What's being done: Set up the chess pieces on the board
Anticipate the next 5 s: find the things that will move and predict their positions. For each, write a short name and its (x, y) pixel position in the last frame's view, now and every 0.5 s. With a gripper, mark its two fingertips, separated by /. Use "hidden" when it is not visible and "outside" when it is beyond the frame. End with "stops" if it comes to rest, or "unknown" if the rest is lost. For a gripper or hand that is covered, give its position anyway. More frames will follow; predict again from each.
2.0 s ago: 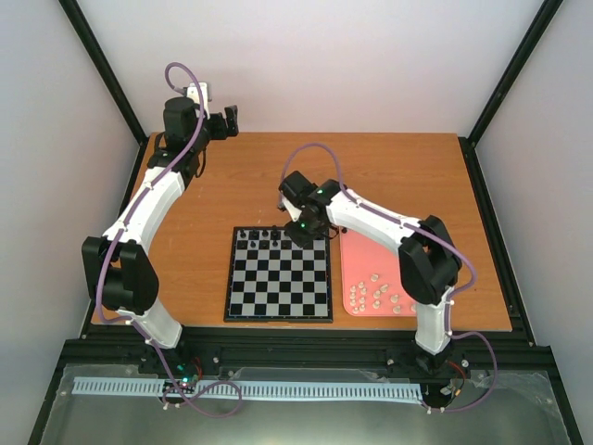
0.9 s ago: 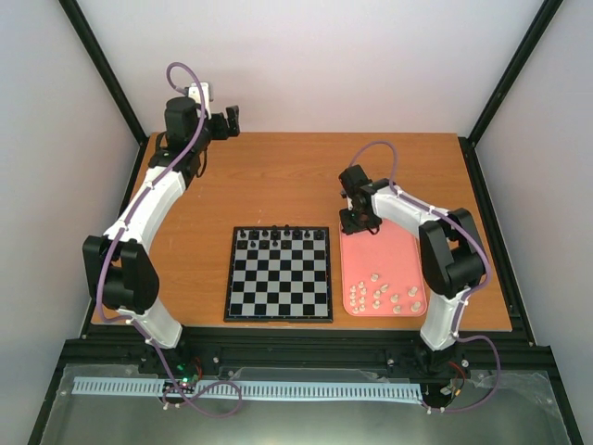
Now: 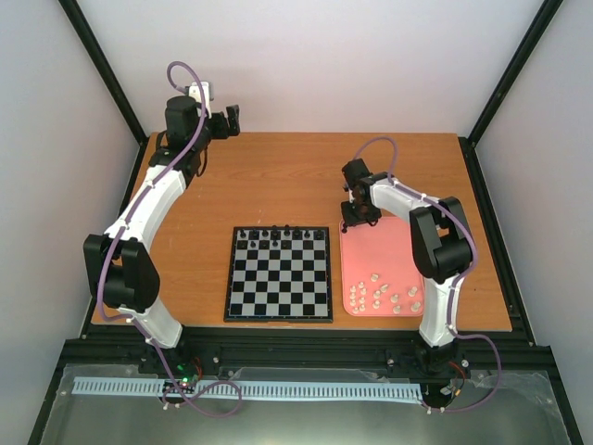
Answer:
robot's right gripper: (350, 222)/(363, 219) (353, 223)/(358, 222) (351, 218)/(356, 217) (305, 232)/(310, 230) (293, 241)/(297, 238) (293, 244)/(298, 241) (294, 245)/(299, 242) (292, 246)/(299, 241) (291, 244)/(300, 238) (299, 228)/(316, 220) (340, 225)/(356, 220)

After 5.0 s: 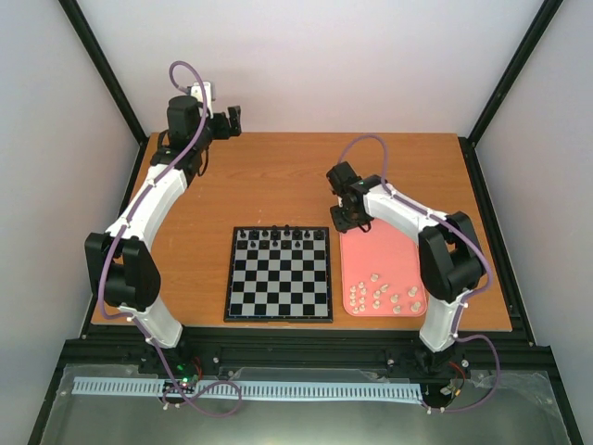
robot's right gripper: (340, 225)/(356, 220) (340, 228)/(353, 225) (341, 229)/(352, 227) (344, 229)/(349, 228) (345, 222)/(349, 221) (321, 232)/(324, 230) (311, 241)/(315, 239) (306, 242)/(310, 240) stops

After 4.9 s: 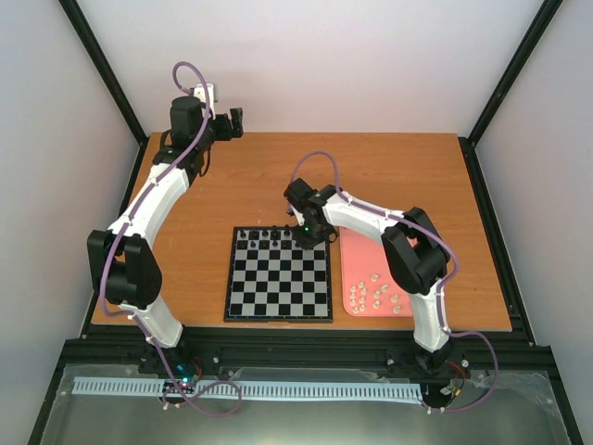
robot's right gripper: (306, 244)/(310, 242) (303, 245)/(313, 240) (312, 230)/(328, 222) (341, 227)/(357, 223) (340, 224)/(353, 221) (344, 223)/(348, 222) (342, 220)/(346, 219) (316, 232)/(320, 231) (316, 241)/(320, 240) stops

